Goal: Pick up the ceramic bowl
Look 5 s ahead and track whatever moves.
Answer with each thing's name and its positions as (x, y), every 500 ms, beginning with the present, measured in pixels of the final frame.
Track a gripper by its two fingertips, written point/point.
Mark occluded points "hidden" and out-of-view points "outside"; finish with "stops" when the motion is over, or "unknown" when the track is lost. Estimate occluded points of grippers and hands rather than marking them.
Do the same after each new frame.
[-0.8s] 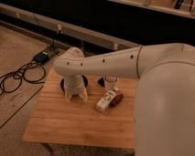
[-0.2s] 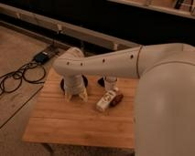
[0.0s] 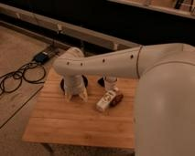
robot's right gripper: (68, 103)/(87, 101) (68, 103)/(87, 101) (68, 103)/(87, 101) (68, 103)/(87, 101) (68, 103)/(87, 101) (69, 102)/(87, 100) (75, 93)/(92, 91) (78, 91)/(93, 90) (79, 90)/(93, 91) (79, 88)/(92, 89) (80, 87)/(90, 88)

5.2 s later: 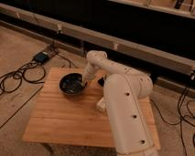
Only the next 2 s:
black ceramic bowl: (73, 84) (72, 84) (71, 82) (66, 77) (62, 73)
robot's right gripper: (82, 87)/(87, 88) (84, 87)/(85, 87) (83, 84)/(84, 85) (80, 79)/(81, 79) (76, 73)/(77, 73)

